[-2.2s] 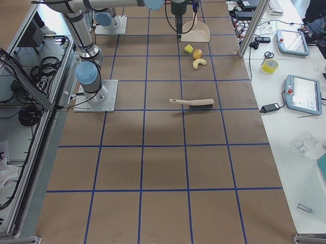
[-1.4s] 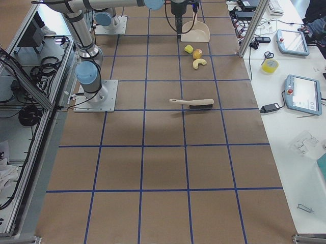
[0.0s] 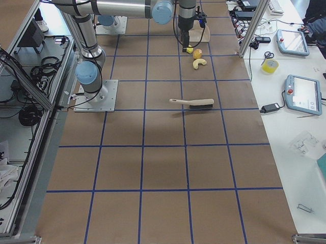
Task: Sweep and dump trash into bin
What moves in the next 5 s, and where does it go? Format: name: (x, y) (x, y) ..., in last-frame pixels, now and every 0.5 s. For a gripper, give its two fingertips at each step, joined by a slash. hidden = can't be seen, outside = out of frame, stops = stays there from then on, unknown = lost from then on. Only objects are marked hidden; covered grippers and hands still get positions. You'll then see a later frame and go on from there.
beige hand brush with black bristles: (195, 103) (195, 103) (195, 103) (195, 103) (195, 103) (195, 103) (195, 104) (195, 104) (198, 99) (200, 95) (200, 87)
robot's left gripper: outside/(182, 1) outside/(184, 3) (200, 6)/(189, 6) (201, 12)/(191, 12) (199, 15)/(190, 15) (198, 17)/(189, 16) (197, 18)/(190, 17) stops
robot's right gripper: (183, 41)/(184, 51) (182, 61)/(183, 72) (180, 80)/(181, 91) (178, 91)/(180, 102) (176, 96)/(178, 107) (174, 100)/(175, 109) (174, 101)/(175, 108) (174, 103)/(175, 107) (176, 102)/(176, 105) (179, 91)/(179, 94) (181, 80)/(181, 83)

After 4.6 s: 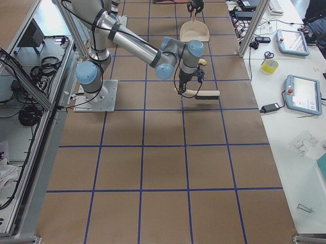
beige hand brush with black bristles: (201, 94) (200, 86) (199, 77) (198, 69) (195, 66) (193, 64) (192, 60) (190, 56) (190, 51) (191, 44) (193, 38)
yellow sponge piece: hidden hidden hidden (188, 49) (188, 49) (188, 49) (188, 48) (188, 48) (188, 45) (188, 41) (188, 36)
round orange bread roll: hidden hidden hidden (197, 53) (197, 53) (197, 53) (197, 51) (197, 48) (197, 44) (197, 38) (196, 32)
pale curved croissant piece: (199, 63) (199, 63) (199, 63) (199, 63) (199, 63) (199, 62) (198, 59) (198, 56) (197, 54) hidden hidden
robot's right gripper: (180, 89)/(180, 92) (182, 79)/(182, 82) (182, 69)/(182, 72) (178, 64)/(178, 66) (177, 61)/(176, 64) (175, 59)/(174, 61) (174, 55)/(174, 57) (172, 51)/(171, 54) (173, 46)/(172, 48) (174, 39)/(173, 42) (175, 33)/(174, 35)

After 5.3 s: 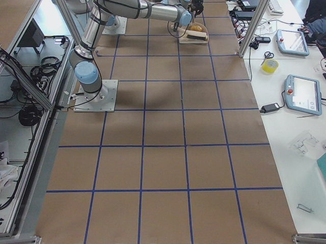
beige hand brush with black bristles: (194, 34) (194, 34) (194, 34) (196, 36) (204, 46) (206, 63) (208, 79) (210, 95) (208, 99) (207, 101) (205, 102)
robot's left gripper: (194, 19)/(191, 19) (194, 19)/(191, 19) (194, 19)/(191, 19) (195, 18)/(191, 18) (195, 12)/(191, 11) outside outside outside outside outside outside
robot's right gripper: (175, 28)/(175, 31) (175, 25)/(175, 27) (175, 27)/(175, 30) (181, 33)/(181, 36) (189, 52)/(188, 55) (191, 76)/(191, 80) (191, 88)/(191, 91) (190, 92)/(190, 95) (188, 96)/(189, 99) (186, 97)/(186, 101) (185, 98)/(185, 101)

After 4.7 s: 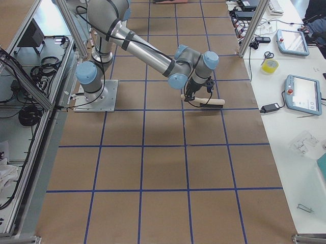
beige hand brush with black bristles: (206, 102) (205, 101) (203, 101) (201, 102) (200, 102) (200, 103) (199, 103) (196, 104) stops
robot's right gripper: (185, 98)/(185, 101) (184, 98)/(185, 101) (183, 98)/(183, 101) (181, 98)/(181, 101) (180, 98)/(180, 102) (180, 99)/(180, 102) (179, 100)/(179, 103) (179, 99)/(179, 105) (180, 98)/(181, 105) (186, 94)/(187, 102) (187, 77)/(187, 89)

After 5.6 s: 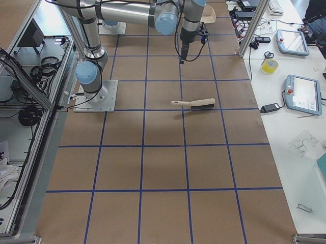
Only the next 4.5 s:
beige dustpan: (202, 12) (200, 20) (198, 26) (197, 28) stops
robot's left gripper: (200, 3)/(196, 3) (199, 13)/(196, 12) (198, 15)/(194, 14) (197, 16)/(194, 15) (199, 16)/(192, 15) (201, 11)/(192, 10) (200, 2)/(190, 3) outside outside outside
robot's right gripper: (183, 54)/(182, 64) (180, 40)/(178, 49) (178, 34)/(176, 43) (177, 32)/(176, 41) stops

